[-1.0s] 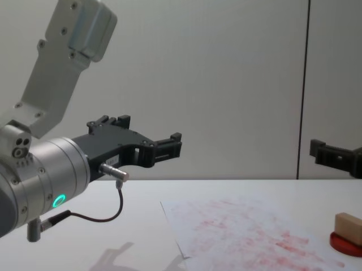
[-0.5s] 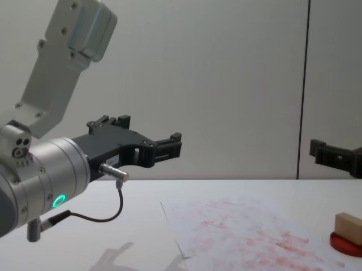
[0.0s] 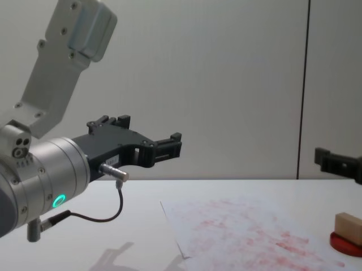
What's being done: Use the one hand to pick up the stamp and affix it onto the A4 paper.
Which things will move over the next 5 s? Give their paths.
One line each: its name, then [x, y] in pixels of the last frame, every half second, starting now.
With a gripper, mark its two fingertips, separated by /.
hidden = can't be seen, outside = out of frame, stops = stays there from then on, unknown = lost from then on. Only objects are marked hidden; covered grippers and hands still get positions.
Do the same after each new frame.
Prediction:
wooden block stamp: [352, 230] [352, 230] [352, 230] [352, 230] [351, 230] [340, 214] [314, 207] [299, 229] [296, 255] [298, 257] [299, 257]
right gripper: [318, 156]/[361, 148] [334, 189]/[361, 178] [339, 212]/[361, 199] [341, 225]/[361, 211] [347, 228]/[361, 221] [340, 213]/[353, 208] [314, 206]/[327, 201] [299, 227]/[312, 222] [295, 253]/[308, 247] [297, 257]/[310, 252] [299, 259]/[312, 253]

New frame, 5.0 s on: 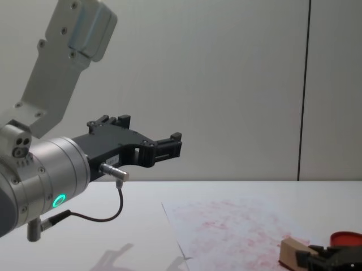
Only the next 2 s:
wooden block stamp: [299, 257] [315, 223] [338, 202] [351, 210] [357, 222]
right gripper: [299, 259]/[312, 253] [317, 223]/[331, 218] [340, 202]/[352, 197] [352, 209]/[359, 205] [357, 221]/[361, 216]

